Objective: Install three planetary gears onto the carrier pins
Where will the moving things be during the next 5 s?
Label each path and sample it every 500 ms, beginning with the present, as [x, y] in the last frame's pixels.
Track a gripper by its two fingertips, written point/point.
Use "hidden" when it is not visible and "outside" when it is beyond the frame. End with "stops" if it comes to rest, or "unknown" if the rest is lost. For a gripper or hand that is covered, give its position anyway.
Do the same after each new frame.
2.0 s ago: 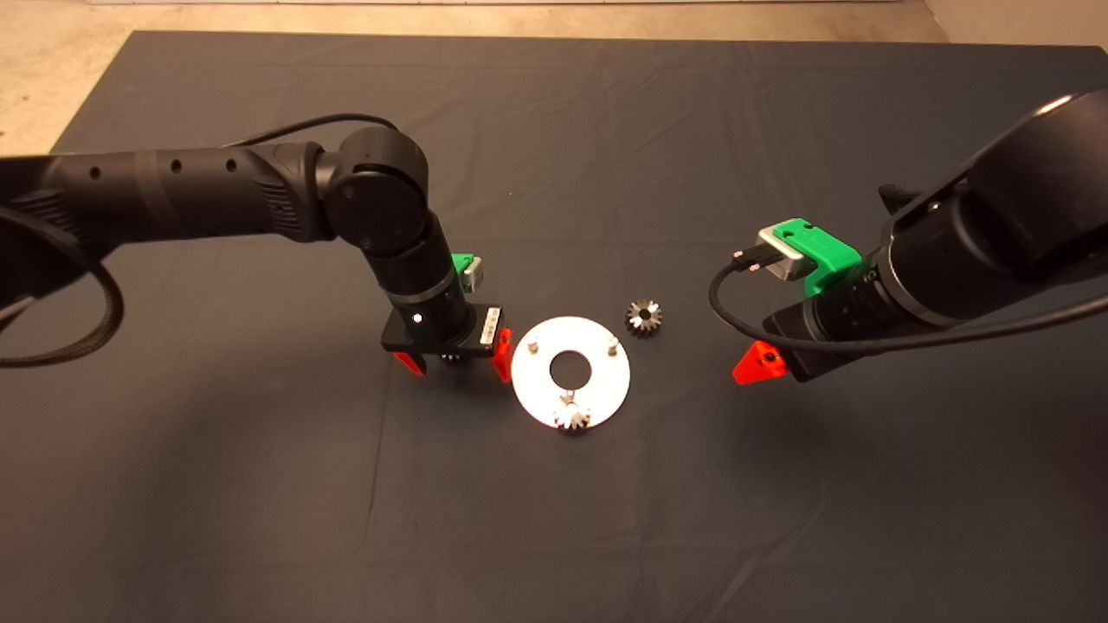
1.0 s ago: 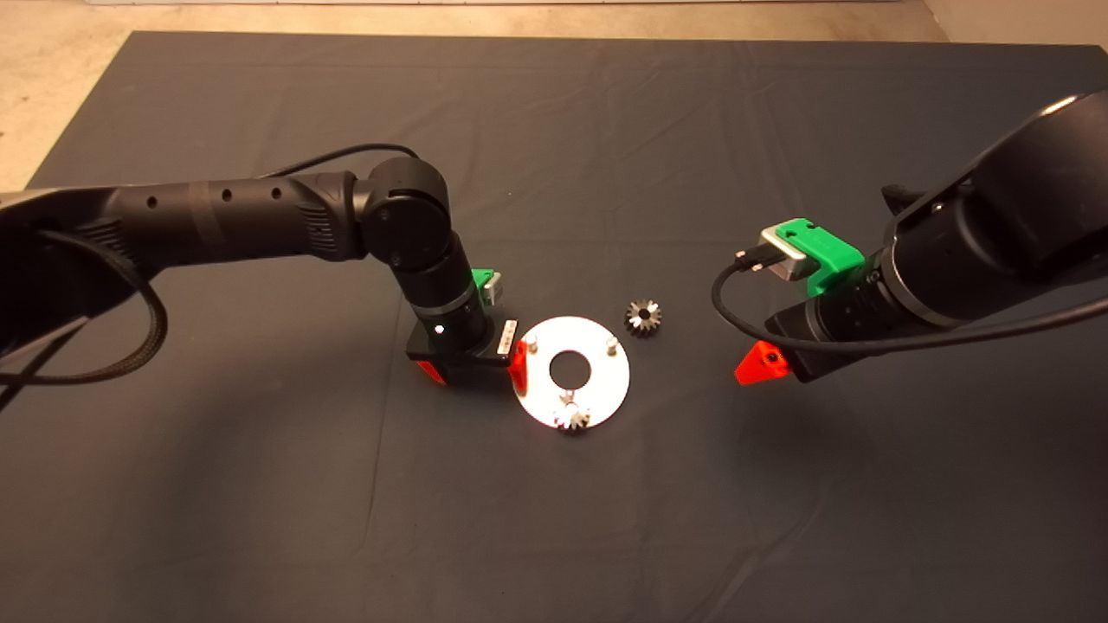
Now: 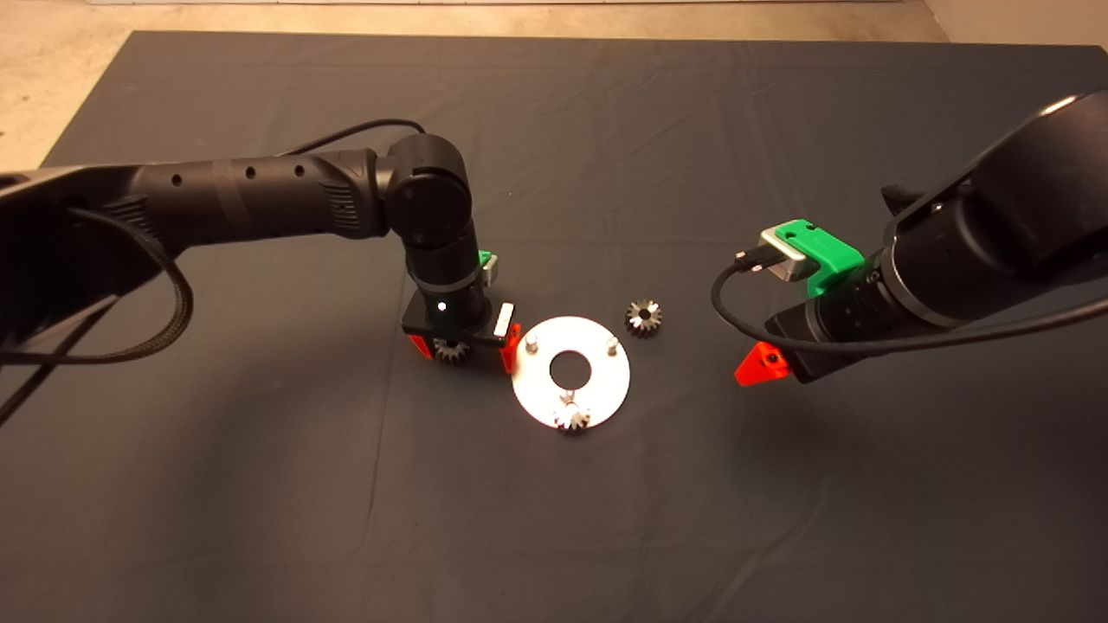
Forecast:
robot's left gripper: [438, 361]/[505, 367] [437, 355]/[503, 362] [437, 349]/[497, 355] [439, 350]/[490, 355] [440, 350]/[484, 354] [443, 351]/[478, 354] [445, 350]/[474, 353] [444, 350]/[470, 353] [445, 350]/[469, 353] [440, 286]/[466, 289] [462, 341]/[489, 345]
robot's right gripper: [746, 375]/[818, 347] [746, 375]/[818, 347] [746, 375]/[817, 347] [746, 375]/[817, 347] [746, 375]/[818, 347] [746, 375]/[817, 347] [746, 375]/[818, 347] [746, 375]/[817, 347] [746, 375]/[818, 347] [746, 375]/[818, 347] [780, 365]/[855, 344]

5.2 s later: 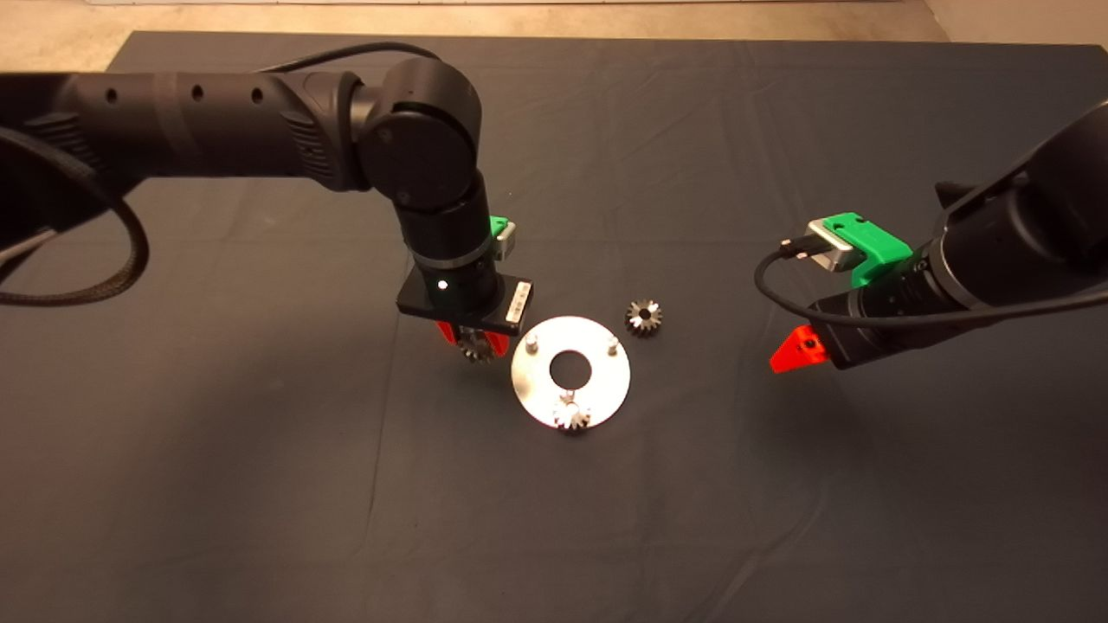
small metal gear: [474, 343] [502, 331] [512, 322] [517, 335] [523, 344] stops
robot's left gripper: [467, 347]/[494, 351] [493, 334]/[520, 338] [505, 326]/[532, 330] [507, 349]/[533, 352] [514, 350]/[540, 353] [525, 345]/[550, 348] [519, 336]/[544, 340] [520, 345]/[544, 348] [519, 345]/[545, 348] [518, 347]/[550, 352] [517, 342]/[559, 349]

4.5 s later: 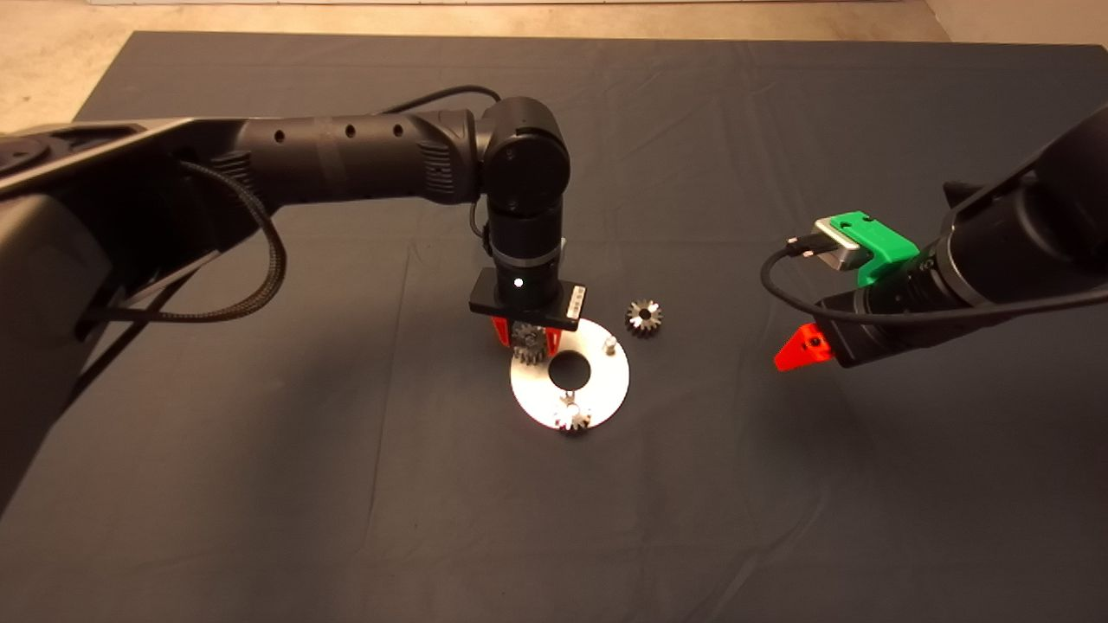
robot's left gripper: [518, 347]/[551, 352] [517, 338]/[559, 345] [480, 310]/[534, 318] [404, 366]/[475, 375] [358, 408]/[439, 418] [338, 445]/[424, 454] [314, 484]/[406, 492] [307, 495]/[400, 502] [302, 496]/[396, 503] stops
robot's right gripper: [787, 363]/[862, 344] [786, 363]/[862, 344] [781, 363]/[856, 343] [725, 347]/[797, 334] [666, 333]/[733, 320] [653, 323]/[718, 311] [641, 322]/[705, 312] [636, 323]/[700, 314] [628, 324]/[692, 315] [624, 325]/[686, 316] [628, 324]/[682, 316]

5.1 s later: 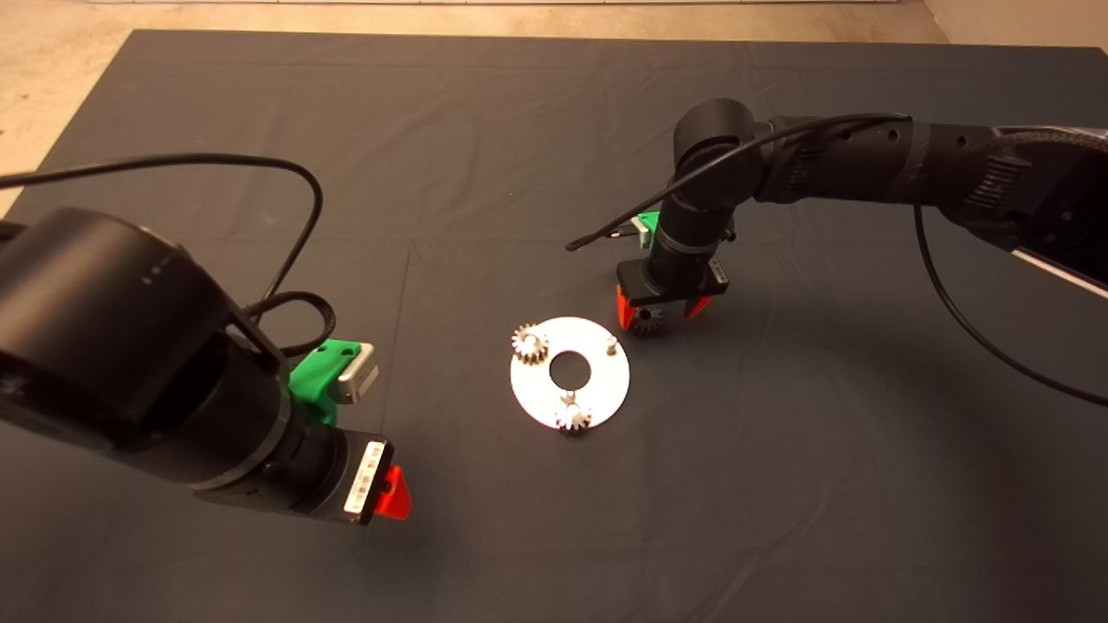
robot's left gripper: [300, 504]/[394, 513] [287, 510]/[382, 518] [287, 510]/[382, 518] [286, 513]/[382, 521] [285, 514]/[381, 523] stops
robot's right gripper: [628, 324]/[682, 317] [628, 323]/[678, 316] [628, 326]/[677, 319] [630, 331]/[675, 324] [630, 327]/[671, 320] [628, 327]/[661, 320] [629, 326]/[658, 320] [630, 326]/[657, 320] [630, 326]/[656, 320] [631, 313]/[657, 307] [630, 311]/[657, 305]

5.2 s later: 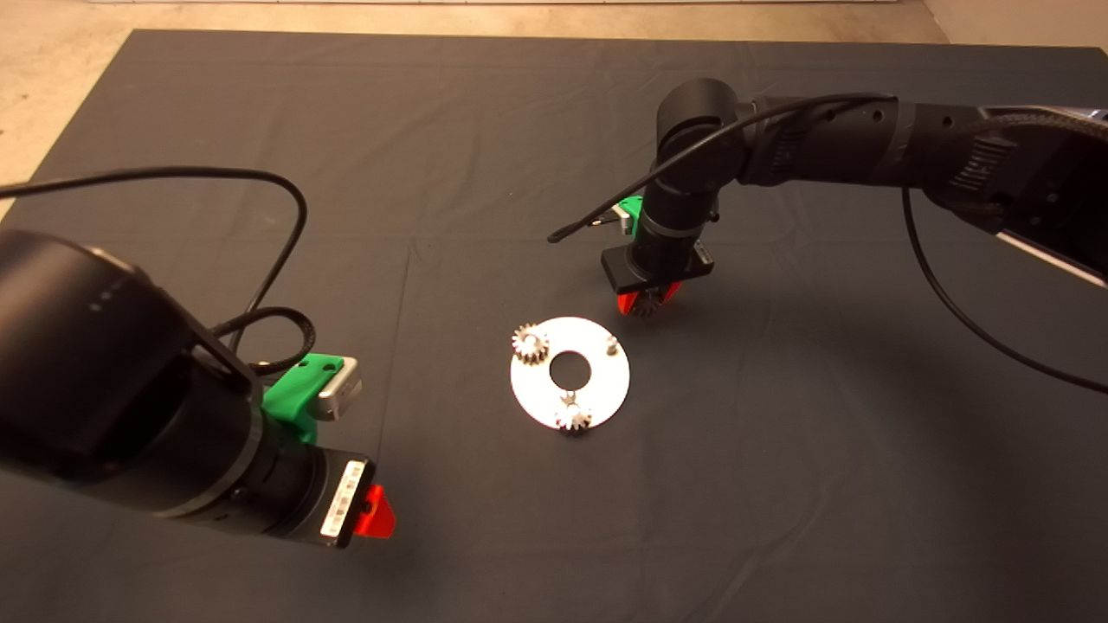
small metal gear: [646, 301] [640, 301] [632, 310] [623, 318] [615, 323] [611, 326] [610, 329] [611, 331] stops
robot's right gripper: [629, 310]/[655, 304] [624, 307]/[651, 299] [619, 317]/[646, 309] [608, 322]/[635, 314] [597, 328]/[624, 318] [594, 331]/[622, 321] [594, 335]/[621, 325] stops

